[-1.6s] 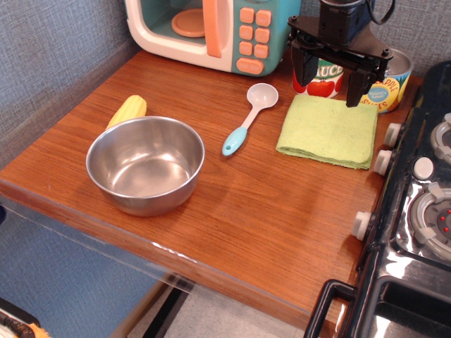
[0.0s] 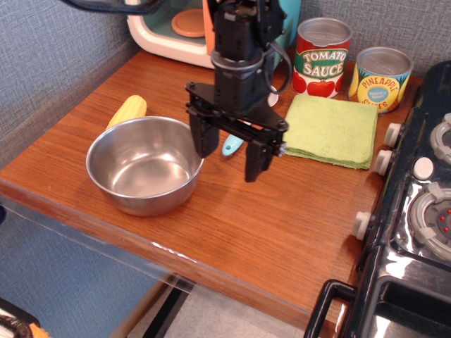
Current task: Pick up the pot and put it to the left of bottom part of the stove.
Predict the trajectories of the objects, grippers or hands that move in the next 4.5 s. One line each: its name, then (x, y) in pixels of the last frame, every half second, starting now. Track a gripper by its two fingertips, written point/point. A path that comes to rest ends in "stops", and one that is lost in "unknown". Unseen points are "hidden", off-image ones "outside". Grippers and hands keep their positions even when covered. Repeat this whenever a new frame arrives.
silver metal pot: (145, 165) (145, 165) (145, 165) (167, 145) (247, 164) (268, 192) (252, 207) stops
black robot gripper: (202, 157)/(250, 181) (190, 172)/(226, 193) (178, 187)/(202, 204) (204, 165)/(213, 172) (282, 194)/(289, 199) (299, 226)/(308, 231) (283, 229)/(304, 243) (289, 193)/(335, 226) (287, 160)/(347, 195) (283, 162)/(342, 197)

